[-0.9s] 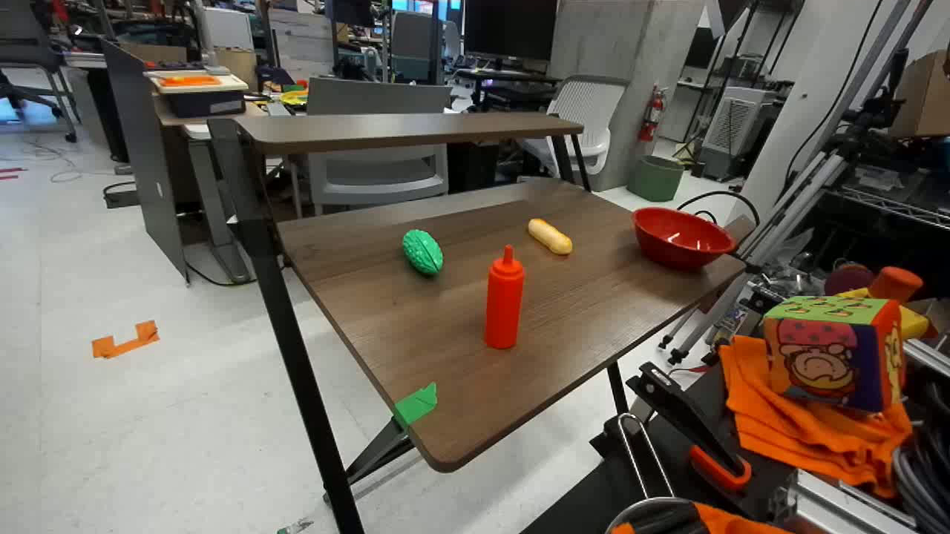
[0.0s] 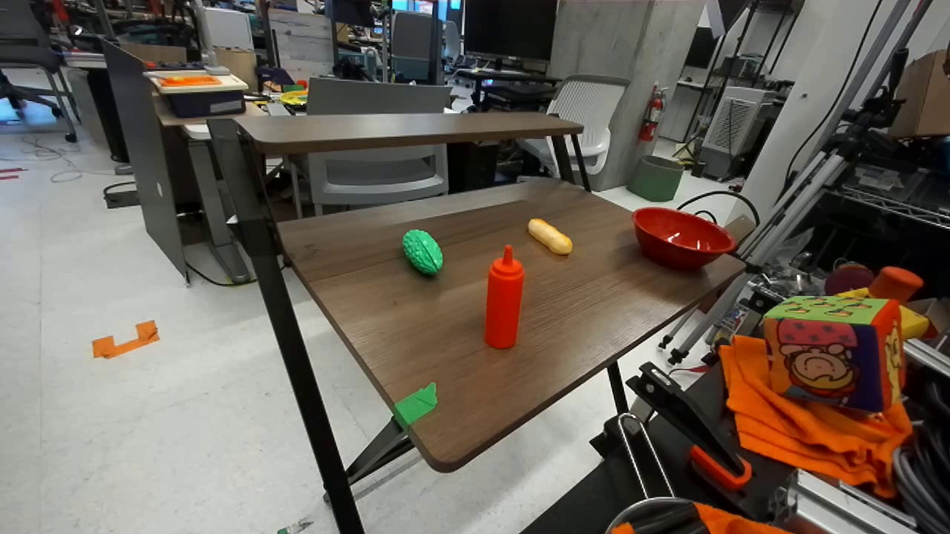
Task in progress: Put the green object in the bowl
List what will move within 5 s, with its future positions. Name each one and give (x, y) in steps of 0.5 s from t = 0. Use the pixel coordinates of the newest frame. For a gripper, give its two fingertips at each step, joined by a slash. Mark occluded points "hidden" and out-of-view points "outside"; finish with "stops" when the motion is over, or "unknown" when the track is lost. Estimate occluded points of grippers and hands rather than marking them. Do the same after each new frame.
green toy vegetable: (423, 252) (423, 252) (423, 252) (423, 252) (423, 252) (423, 252) (423, 252) (429, 246) (421, 191) (437, 109) (508, 81)
gripper: outside (806, 14)/outside (621, 49)/(546, 51) (493, 121)/(410, 119) (440, 177)/(364, 185) (456, 209)/(391, 224) (461, 237)/(400, 259) (457, 253)/(425, 268) (440, 216)/(412, 231) (453, 101)/(425, 111) (531, 82)/(507, 88)

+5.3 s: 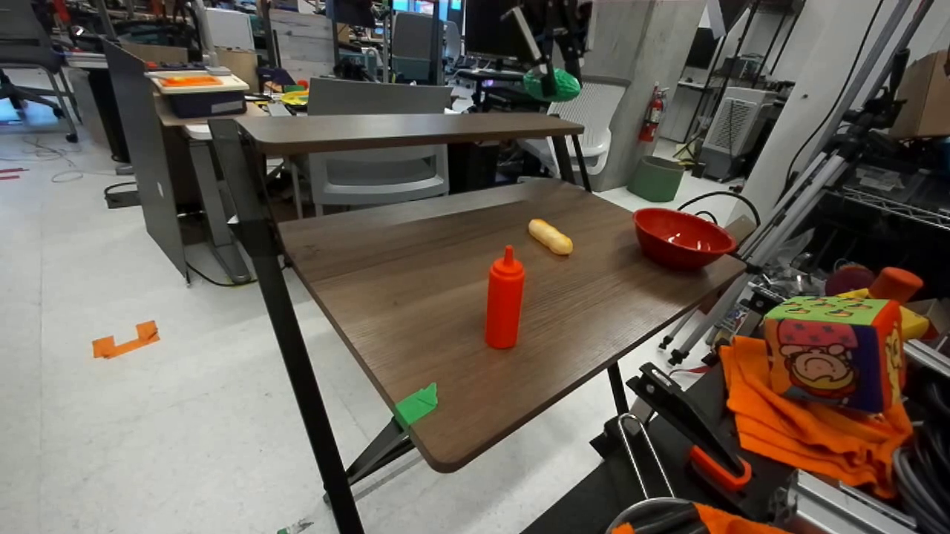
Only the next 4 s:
green toy vegetable: (551, 85) (642, 135) (726, 184) (760, 216) (754, 200) (715, 183) (683, 201) (675, 227) (667, 242)
gripper: (576, 90)/(553, 95) (658, 118)/(637, 123) (760, 195)/(738, 201) (803, 245)/(780, 252) (789, 197)/(766, 202) (732, 184)/(710, 190) (703, 206)/(682, 214) (708, 196)/(671, 210) (716, 163)/(667, 173)

